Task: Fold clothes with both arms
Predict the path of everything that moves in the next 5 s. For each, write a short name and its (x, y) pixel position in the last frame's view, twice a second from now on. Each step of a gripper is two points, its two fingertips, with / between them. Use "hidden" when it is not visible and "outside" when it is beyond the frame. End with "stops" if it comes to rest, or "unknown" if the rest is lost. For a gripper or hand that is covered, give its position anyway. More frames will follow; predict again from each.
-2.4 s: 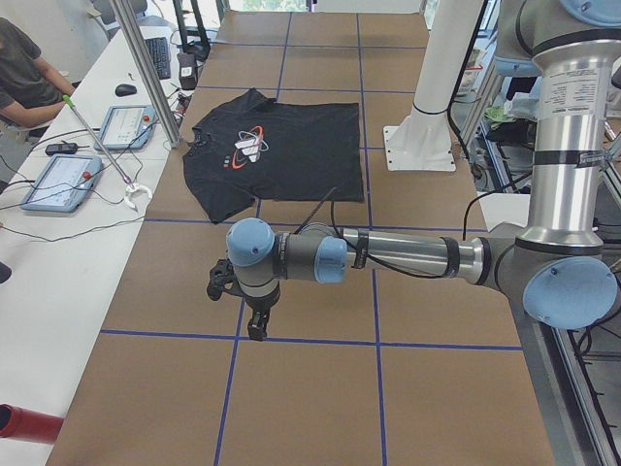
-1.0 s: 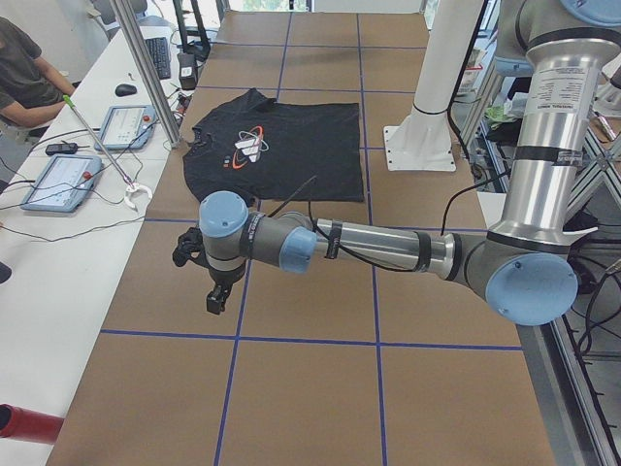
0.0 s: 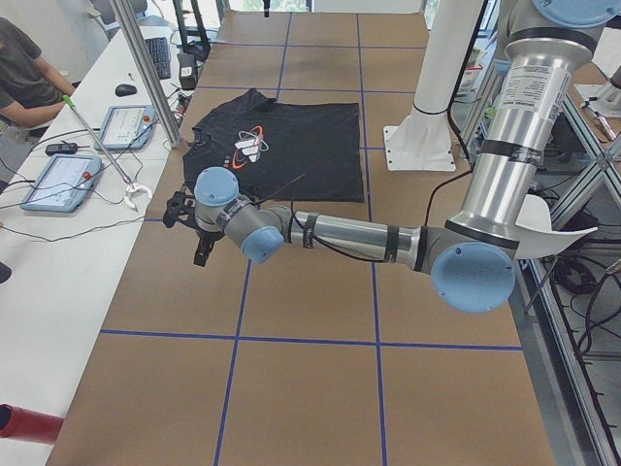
robot's left gripper: (204, 260)/(216, 232) (207, 237)/(216, 211) (210, 225)/(214, 199) (208, 218)/(211, 193) stops
robot's right gripper: (269, 18)/(268, 11) (259, 38)/(260, 30) (249, 56)/(251, 49) (247, 78)/(249, 71) (253, 87)/(253, 80) (254, 92)/(253, 85) (254, 93)/(253, 87) (255, 94)/(254, 88) (256, 94)/(255, 90) (254, 90)/(254, 90) (246, 87)/(245, 87)

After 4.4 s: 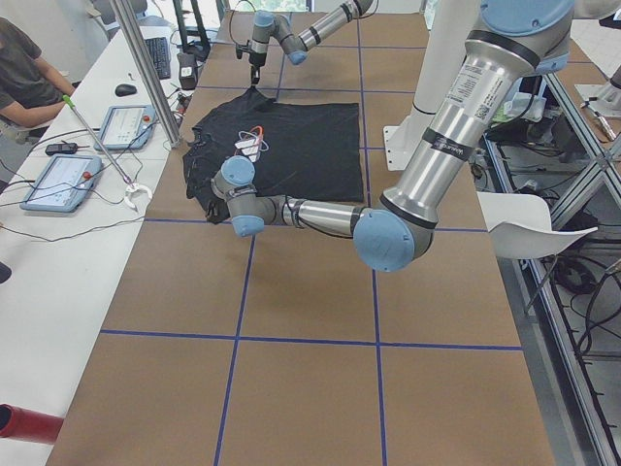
robot's left gripper: (209, 215)/(212, 190) (209, 214)/(212, 189) (209, 215)/(212, 190) (209, 214)/(212, 190) (209, 214)/(212, 189) (209, 214)/(212, 189) (209, 213)/(212, 189) (209, 211)/(213, 186) (221, 212)/(224, 189) (210, 218)/(214, 197) (210, 223)/(214, 204)
robot's right gripper: (254, 90)/(254, 90) (247, 87)/(247, 87) (237, 91)/(237, 91) (234, 106)/(234, 105) (230, 110)/(230, 110) (230, 113)/(230, 113) (232, 118)/(232, 114) (224, 108)/(226, 100) (217, 91)/(222, 85) stops

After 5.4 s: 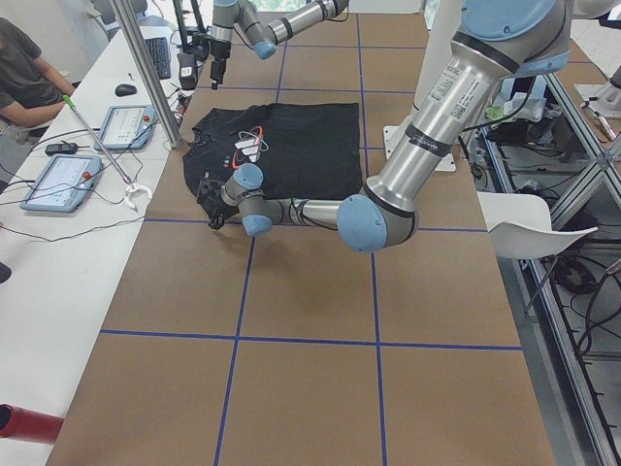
robot's left gripper: (212, 224)/(215, 207) (211, 227)/(215, 211) (211, 225)/(214, 211) (213, 223)/(215, 211) (213, 224)/(215, 212) (213, 223)/(215, 213) (213, 220)/(215, 215) (213, 208)/(213, 208) (219, 181)/(219, 181) (232, 149)/(232, 149) (235, 144)/(235, 144)

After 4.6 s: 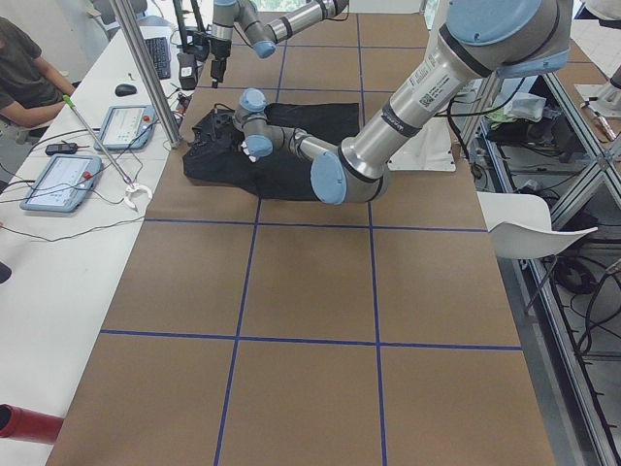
robot's left gripper: (233, 147)/(233, 147) (235, 144)/(235, 143) (238, 141)/(236, 126) (261, 135)/(260, 113) (290, 155)/(289, 131) (312, 185)/(311, 160) (335, 197)/(333, 172) (352, 197)/(349, 174) (357, 200)/(354, 177) (358, 201)/(355, 179) (358, 201)/(356, 182)
robot's right gripper: (216, 88)/(222, 83) (216, 88)/(222, 82) (218, 87)/(223, 82) (240, 79)/(245, 77) (266, 72)/(273, 71) (294, 74)/(299, 73) (314, 80)/(319, 78) (323, 79)/(327, 77) stops

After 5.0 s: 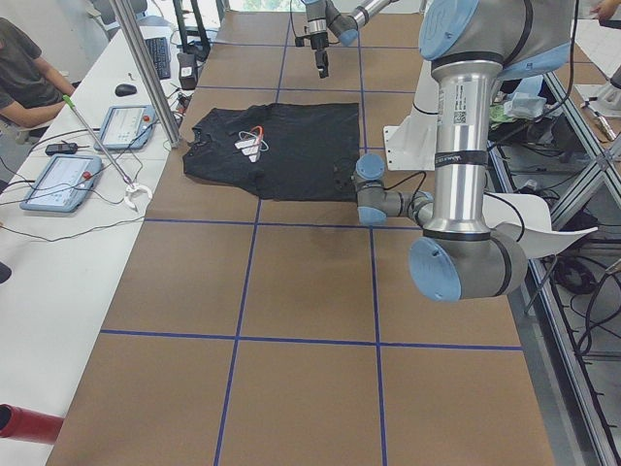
robot's left gripper: (358, 201)/(356, 182) (359, 201)/(357, 183) (359, 194)/(359, 186) (360, 185)/(360, 184) (360, 182)/(360, 181) stops
robot's right gripper: (324, 78)/(328, 77) (324, 79)/(327, 77) (324, 79)/(327, 77) (325, 80)/(328, 79) (334, 93)/(336, 90) (344, 102)/(346, 97) (354, 103)/(355, 98) (358, 105)/(359, 100) stops

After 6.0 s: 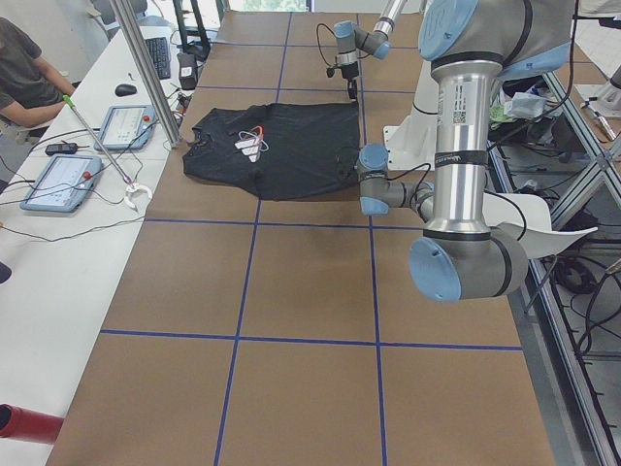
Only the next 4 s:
black printed T-shirt: (274, 149) (274, 149) (274, 148) (280, 146) (294, 142) (301, 142) (304, 144) (297, 144) (290, 144)
robot's left gripper: (360, 179)/(360, 178) (360, 178)/(360, 177) (361, 175)/(361, 174) (368, 162)/(368, 161) (379, 151)/(379, 150) (393, 138)/(393, 136) (382, 133)/(382, 132) (347, 134)/(347, 133) (307, 142)/(307, 141)
robot's right gripper: (356, 107)/(357, 104) (357, 106)/(357, 105) (356, 103)/(356, 103) (360, 88)/(361, 88) (373, 74)/(373, 74) (383, 72)/(383, 72) (363, 80)/(363, 80) (327, 80)/(327, 80) (302, 71)/(303, 71)

